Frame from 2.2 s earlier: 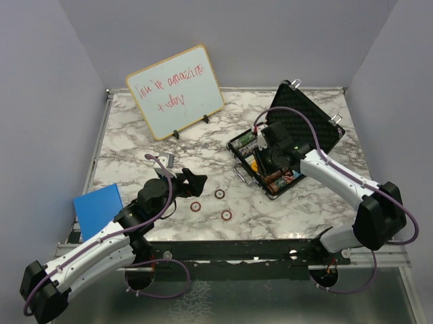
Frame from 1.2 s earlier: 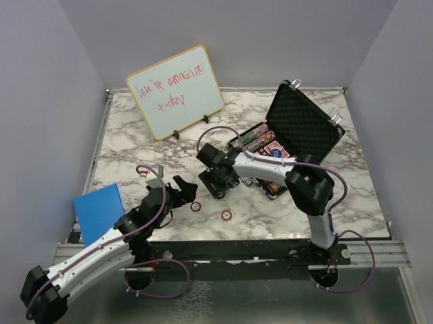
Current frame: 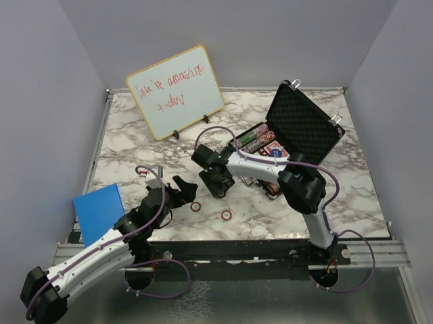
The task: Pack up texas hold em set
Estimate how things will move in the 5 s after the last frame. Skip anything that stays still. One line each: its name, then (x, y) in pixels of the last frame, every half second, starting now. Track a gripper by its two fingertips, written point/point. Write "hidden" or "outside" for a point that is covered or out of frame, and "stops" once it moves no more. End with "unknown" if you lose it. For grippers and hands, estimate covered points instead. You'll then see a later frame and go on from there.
dark brown poker chip: (219, 194) (219, 194) (221, 194) (209, 199) (204, 200) (204, 200) (204, 200) (206, 200) (212, 198) (222, 190) (226, 178)
red poker chip: (196, 207) (196, 207) (196, 207) (189, 210) stops
robot's left gripper: (178, 189)/(196, 185) (178, 189)/(196, 185) (185, 188)/(203, 186) (190, 189)/(207, 188) (168, 195)/(183, 186) (163, 198)/(178, 187) (163, 197)/(177, 186) (166, 196)/(182, 187) (177, 192)/(192, 188) (188, 192)/(202, 191) (201, 190)/(214, 191)
robot's right gripper: (217, 196)/(225, 190) (218, 195)/(225, 190) (220, 194)/(226, 191) (218, 192)/(226, 187) (199, 200)/(210, 191) (200, 204)/(210, 195) (201, 202)/(208, 196) (204, 201)/(211, 196) (209, 198)/(217, 193) (219, 189)/(228, 186) (223, 176)/(232, 177)

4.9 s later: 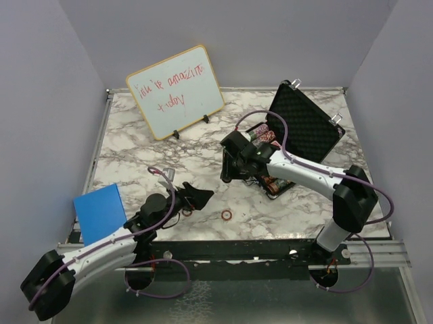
dark brown poker chip: (226, 179) (223, 175) (221, 172) (223, 170) (232, 175) (242, 183) (246, 176) hidden hidden hidden hidden
robot's left gripper: (199, 190)/(213, 191) (214, 178)/(224, 177) (220, 174)/(222, 173) (222, 172)/(222, 172) (239, 171)/(239, 171) (242, 185)/(242, 185) (233, 176)/(238, 185) (208, 172)/(221, 176) (206, 173)/(220, 177) stops
robot's right gripper: (223, 177)/(232, 177) (219, 173)/(228, 175) (217, 170)/(225, 173) (219, 167)/(232, 171) (243, 159)/(259, 155) (244, 186)/(246, 180) (245, 174)/(245, 174) (259, 171)/(259, 171) (263, 174)/(263, 174) (262, 179)/(268, 175) (262, 176)/(264, 175)

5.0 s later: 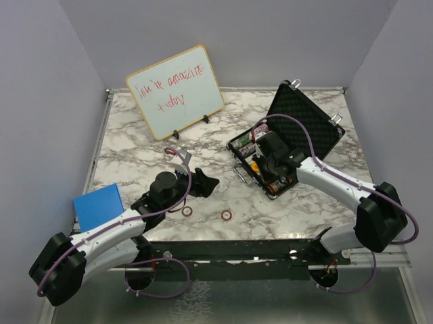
red poker chip: (187, 211) (187, 211) (187, 211) (187, 211) (187, 211) (187, 211) (187, 211) (187, 211) (187, 211) (187, 211) (200, 215)
red poker chip: (226, 215) (226, 215) (226, 215) (227, 215) (221, 213) (204, 208) (192, 209) (189, 211) (189, 211) (188, 211) (201, 214)
robot's left gripper: (205, 175)/(218, 179) (185, 182)/(201, 179) (166, 190)/(184, 182) (165, 193)/(183, 184) (162, 194)/(180, 185) (138, 183)/(154, 168) (118, 180)/(133, 162) stops
robot's right gripper: (262, 175)/(265, 174) (233, 196)/(246, 189) (219, 218)/(233, 208) (223, 216)/(230, 211) (220, 212)/(227, 208) (203, 208)/(210, 203) (188, 207)/(194, 203) (186, 212)/(193, 206) (183, 213)/(194, 205) (179, 216)/(191, 205) (192, 212)/(198, 208)

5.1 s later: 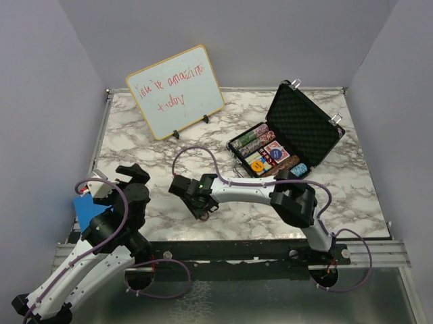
red poker chip: (204, 216) (221, 217) (225, 216) (230, 212) (237, 197) (233, 190) (229, 190) (228, 188) (229, 186) (232, 191) (242, 188)
red poker chip: (204, 215) (221, 216) (225, 215) (230, 211) (237, 196) (233, 190) (229, 190) (228, 188) (229, 186) (232, 191) (242, 188)
robot's left gripper: (119, 183)/(135, 164) (144, 188)/(161, 175) (149, 186)/(166, 174) (158, 182)/(176, 173) (187, 185)/(204, 186) (215, 191)/(228, 194) (224, 188)/(229, 188) (225, 187)/(226, 187) (227, 185)/(228, 185) (228, 193)/(228, 193) (222, 186)/(228, 191)
robot's right gripper: (200, 214)/(206, 209) (218, 216)/(229, 209) (222, 215)/(228, 211) (225, 212)/(232, 208) (236, 191)/(244, 190) (230, 185)/(238, 186) (225, 186)/(232, 188) (225, 185)/(232, 187) (225, 181)/(238, 175) (230, 193)/(231, 189) (234, 188)/(234, 188)

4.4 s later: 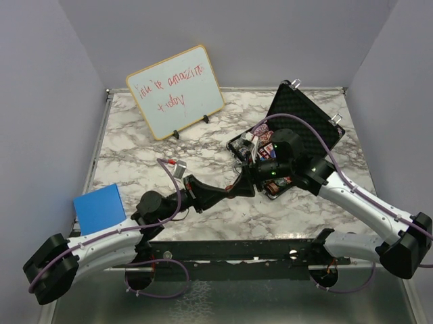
red poker chip: (230, 192) (240, 188) (246, 186) hidden hidden hidden hidden hidden hidden hidden hidden
red poker chip: (230, 192) (240, 188) (246, 186) hidden hidden hidden hidden hidden hidden hidden hidden
robot's left gripper: (228, 191)/(228, 191) (227, 190)/(229, 194) (199, 188)/(213, 188) (194, 188)/(208, 186) stops
robot's right gripper: (230, 193)/(232, 186) (231, 191)/(231, 191) (259, 186)/(259, 186) (268, 185)/(268, 185) (271, 184)/(271, 184) (271, 183)/(271, 183) (269, 179)/(269, 179) (266, 183)/(266, 183) (269, 185)/(269, 185) (271, 185)/(272, 184) (268, 183)/(274, 179)

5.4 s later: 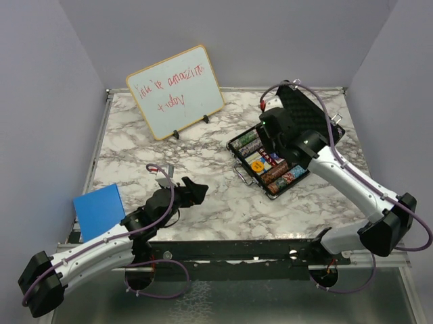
black poker case with hinged lid: (286, 140) (286, 140) (280, 143) (275, 150) (270, 158) stops
robot's left gripper: (191, 187)/(207, 185) (192, 186)/(209, 184) (192, 186)/(209, 185) (193, 185)/(210, 184) (193, 184)/(212, 183) (207, 167)/(226, 163) (218, 149)/(228, 145) (223, 150)/(228, 149) (224, 155)/(225, 155) (229, 154)/(229, 154) (229, 150)/(234, 148)
robot's right gripper: (272, 142)/(290, 135) (300, 105)/(318, 99) (298, 109)/(311, 105) (272, 130)/(281, 127) (251, 152)/(262, 148) (257, 169)/(268, 166) (260, 175)/(268, 173) (260, 175)/(267, 173) (259, 174)/(265, 173) (256, 169)/(262, 168) (261, 179)/(267, 177)

